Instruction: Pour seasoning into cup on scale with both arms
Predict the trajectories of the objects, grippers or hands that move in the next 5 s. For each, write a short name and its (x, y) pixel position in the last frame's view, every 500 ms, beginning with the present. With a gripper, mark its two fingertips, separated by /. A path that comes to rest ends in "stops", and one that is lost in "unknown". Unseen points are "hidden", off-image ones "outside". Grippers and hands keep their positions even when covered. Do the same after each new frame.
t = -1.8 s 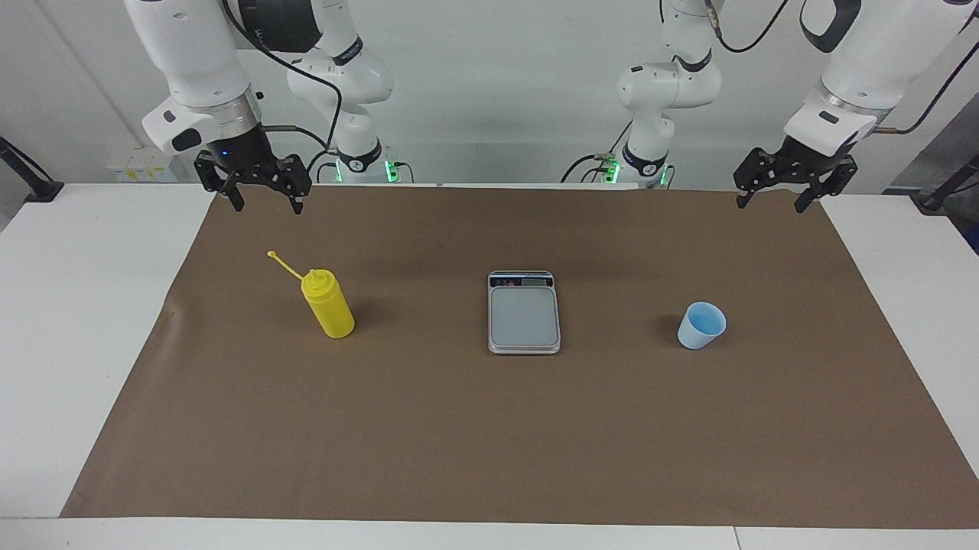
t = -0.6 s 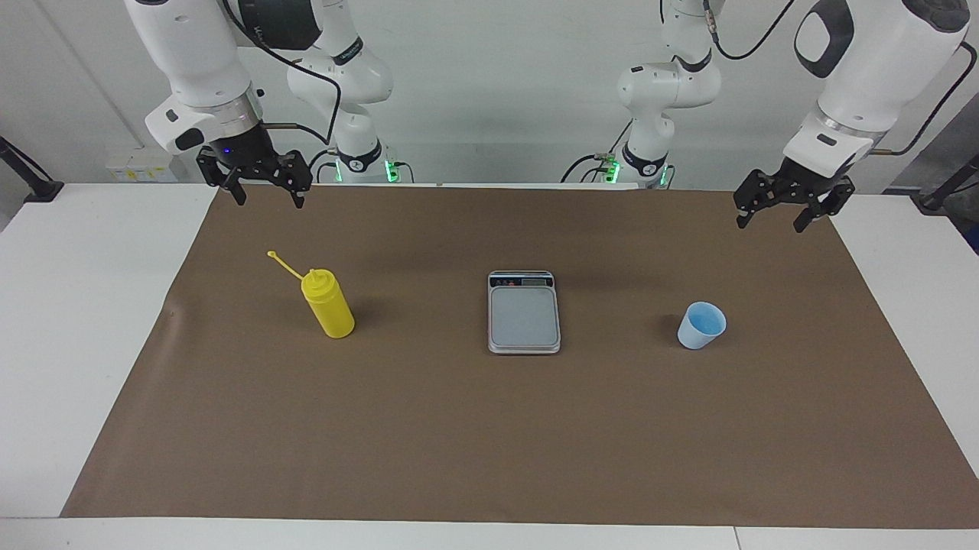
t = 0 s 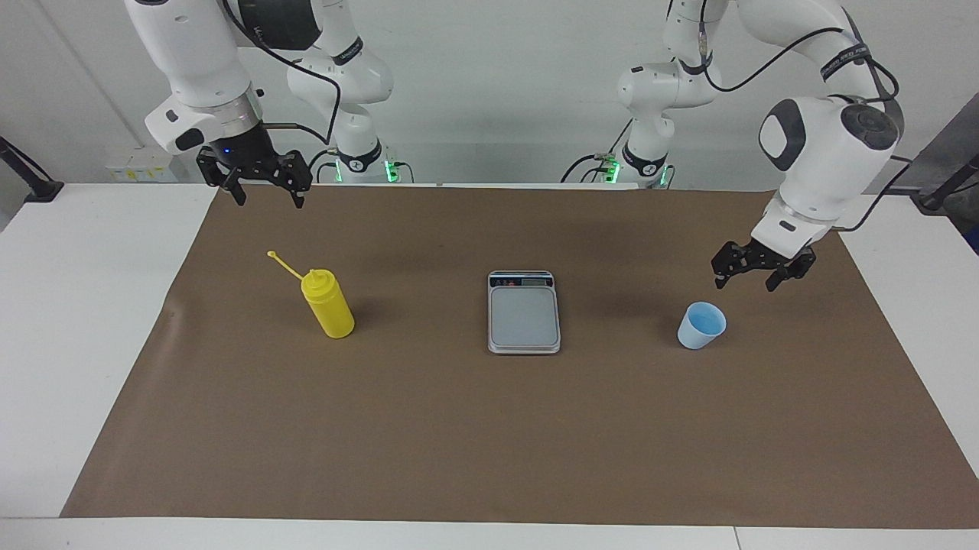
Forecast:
light blue cup: (701, 325) (701, 325) (701, 325) (701, 326) (707, 321) (679, 308) (615, 298) (555, 297) (530, 300) (524, 304) (522, 302)
robot's left gripper: (723, 286)/(770, 288) (708, 312)/(752, 313) (701, 327)/(742, 325) (709, 331)/(724, 330) (724, 327)/(726, 327) (706, 311)/(708, 311) (625, 302)/(627, 302) (564, 299)/(566, 299) (545, 307)/(547, 307) (541, 308)/(542, 308) (537, 308)/(538, 308)

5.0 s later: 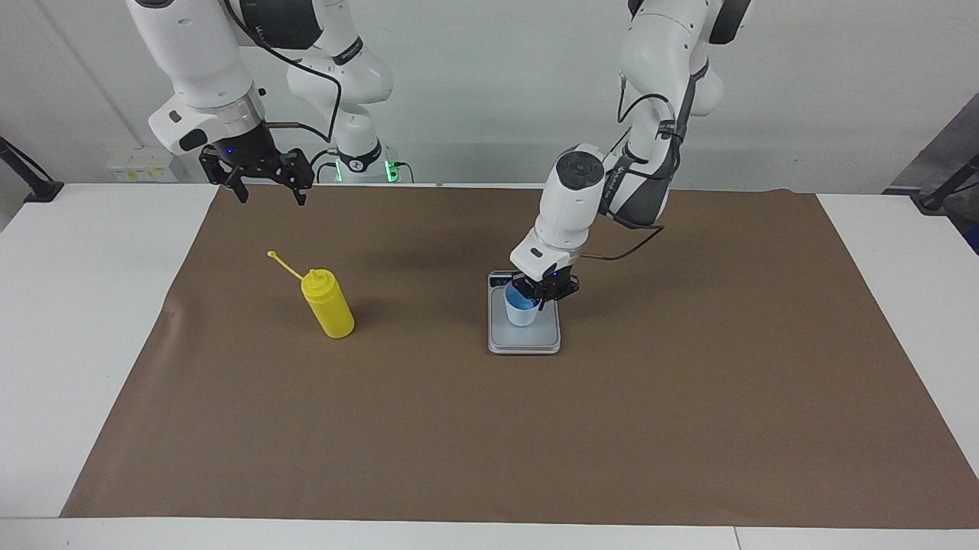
robot's left gripper: (537, 308)/(539, 308) (528, 307)/(547, 308) (563, 304)/(609, 304) (625, 289)/(675, 288) (677, 254)/(730, 257) (716, 234)/(770, 236) (733, 233)/(786, 235) (746, 223)/(800, 224) (749, 203)/(804, 204) stops
robot's right gripper: (246, 198)/(300, 201) (250, 198)/(304, 200) (248, 206)/(301, 200) (233, 229)/(281, 210) (230, 256)/(271, 229) (241, 276)/(274, 245) (273, 302)/(302, 268) (302, 319)/(329, 284) (319, 326)/(345, 291) (325, 329)/(343, 306) (337, 332)/(353, 311)

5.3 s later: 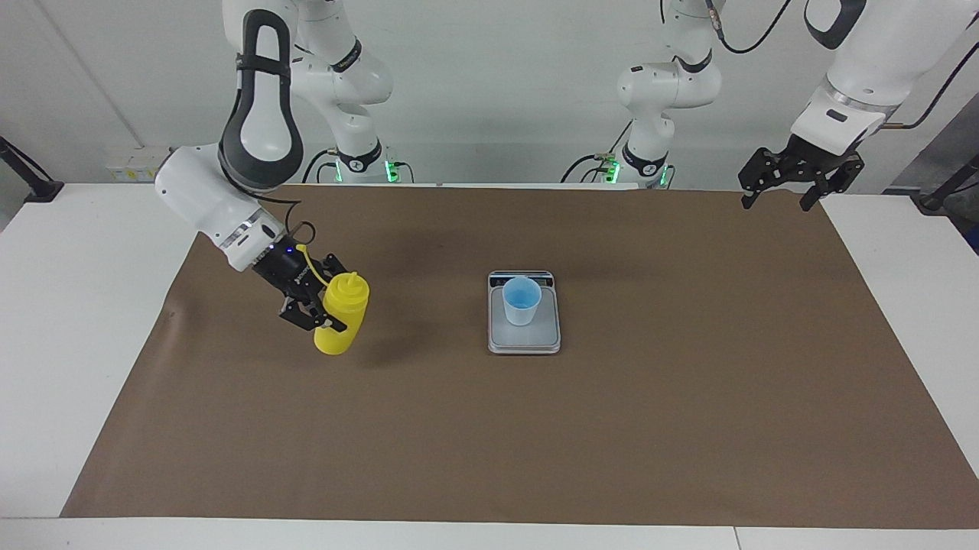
yellow squeeze bottle: (341, 312) (394, 314) (426, 307) (451, 306) (463, 305) (455, 310) (458, 310) (464, 307) (466, 306) (468, 296) (442, 290)
robot's right gripper: (345, 331)/(358, 312) (394, 334)/(404, 316) (427, 324)/(435, 308) (453, 322)/(453, 308) (466, 322)/(459, 310) (460, 325)/(451, 315) (459, 328)/(447, 318) (473, 322)/(459, 312) (472, 322)/(460, 313) (476, 311)/(466, 302) (447, 305)/(445, 294)

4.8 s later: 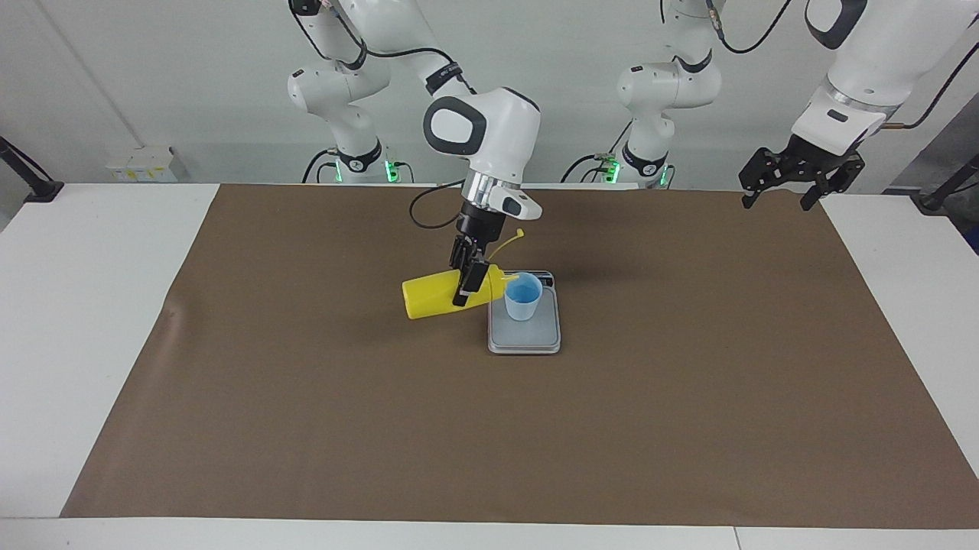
yellow squeeze bottle: (454, 290) (419, 290) (384, 294) (365, 303) (350, 306) (339, 309) (331, 310) stops
robot's right gripper: (459, 307)/(454, 296) (421, 307)/(425, 293) (379, 315)/(390, 297) (367, 321)/(381, 302) (351, 323)/(366, 306) (334, 324)/(348, 306) (326, 329)/(352, 296) (315, 324)/(339, 290) (280, 323)/(301, 291) (221, 318)/(250, 285) (241, 284)/(285, 254)

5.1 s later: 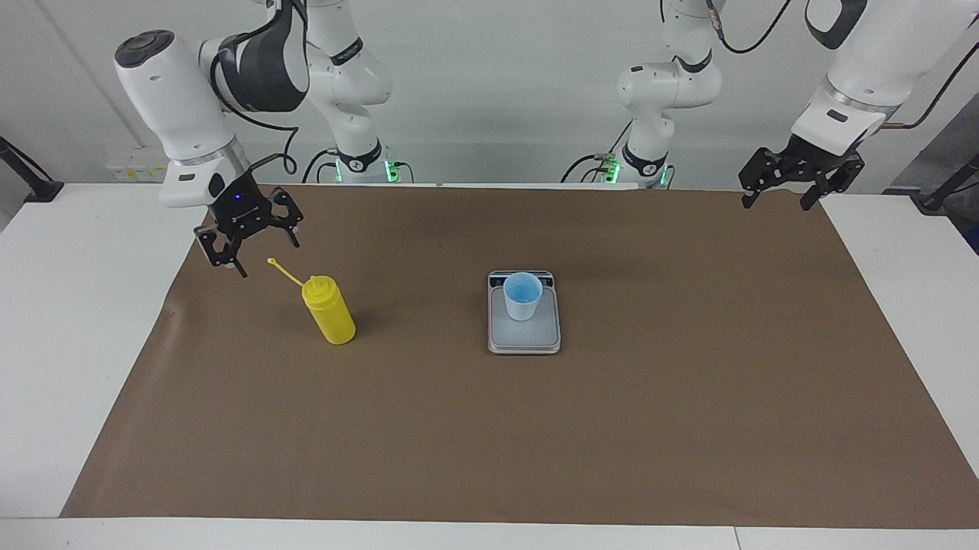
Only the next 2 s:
robot's right gripper: (244, 275)/(292, 248) (257, 231)/(314, 223) (226, 204)/(283, 206) (241, 199)/(294, 202) (242, 200)/(295, 202)

